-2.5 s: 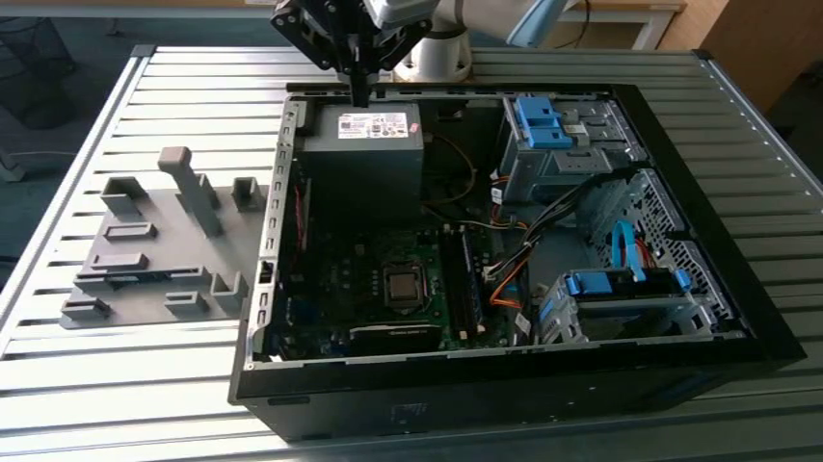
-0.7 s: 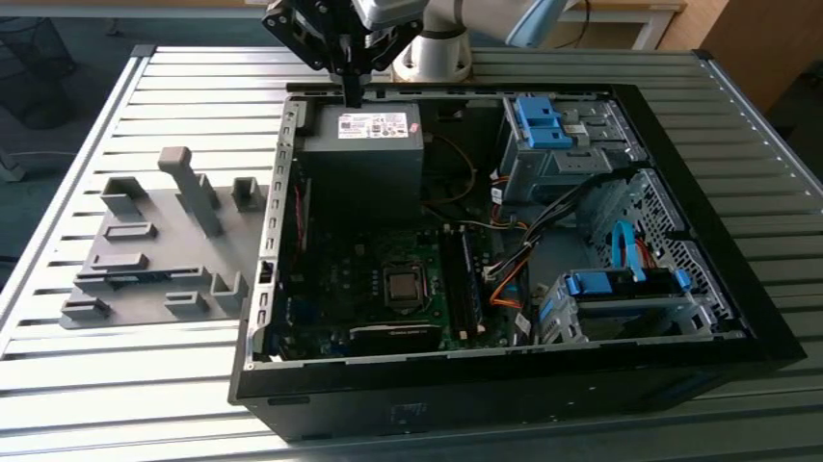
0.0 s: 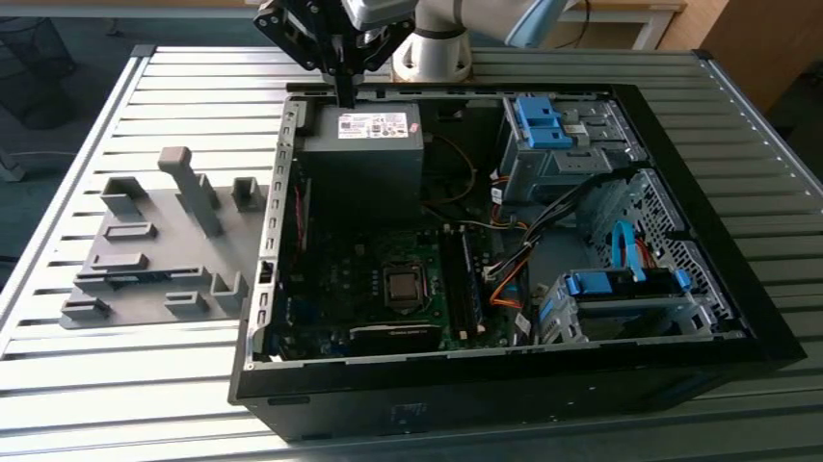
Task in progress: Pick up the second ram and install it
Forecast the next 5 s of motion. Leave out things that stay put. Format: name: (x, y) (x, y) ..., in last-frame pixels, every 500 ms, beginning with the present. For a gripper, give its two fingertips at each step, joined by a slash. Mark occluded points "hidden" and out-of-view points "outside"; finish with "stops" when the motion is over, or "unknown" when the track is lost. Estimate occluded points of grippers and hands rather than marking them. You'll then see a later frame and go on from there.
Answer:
gripper: (350, 113)/(349, 113) (346, 113)/(345, 113) (342, 113)/(341, 113) (338, 113)/(337, 113) (334, 113)/(333, 113) (330, 113)/(329, 113) (325, 114)/(325, 114) (322, 114)/(321, 114) (318, 114)/(318, 114) (314, 114)/(314, 114) (311, 114)/(310, 114)

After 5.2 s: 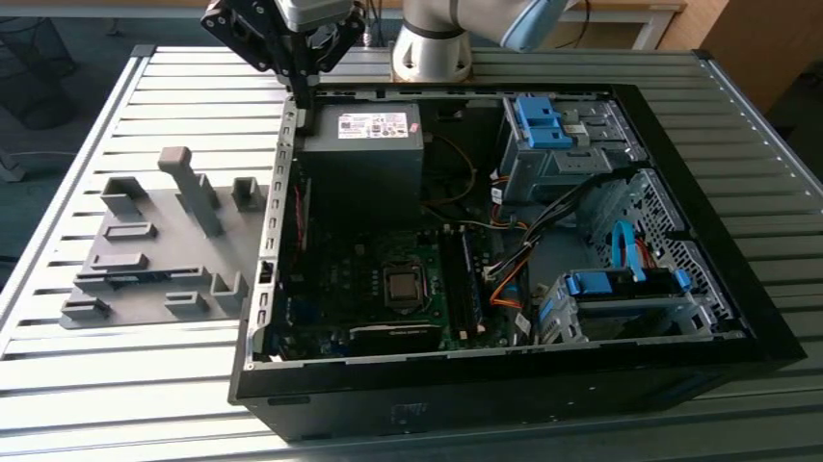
gripper: (309, 114)/(308, 114) (305, 114)/(305, 114) (301, 114)/(301, 114) (298, 114)/(297, 114) (294, 114)/(294, 114) (291, 115)/(290, 115) (285, 115)/(285, 115) (281, 115)/(281, 115) (277, 115)/(277, 115) (272, 115)/(272, 115) (268, 115)/(267, 115)

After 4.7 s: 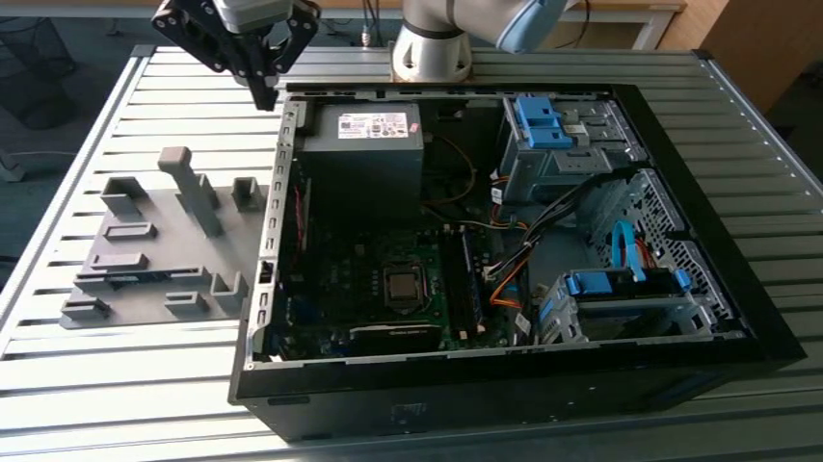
gripper: (271, 115)/(270, 115) (266, 115)/(265, 115) (261, 115)/(261, 115) (257, 116)/(256, 116) (252, 116)/(251, 116) (246, 116)/(246, 116) (239, 116)/(238, 116) (231, 116)/(230, 116) (221, 117)/(220, 117) (210, 117)/(209, 117) (198, 117)/(198, 117)

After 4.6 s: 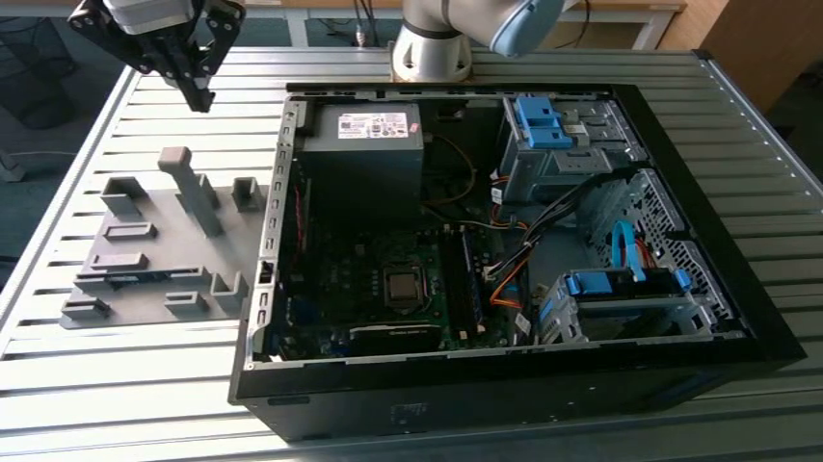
gripper: (208, 117)/(207, 117) (196, 117)/(195, 117) (185, 118)/(184, 118) (172, 119)/(171, 119) (162, 121)/(161, 120) (154, 122)/(153, 122) (145, 125)/(145, 125) (137, 134)/(136, 134) (128, 140)/(128, 140) (116, 143)/(116, 143) (103, 147)/(103, 147)

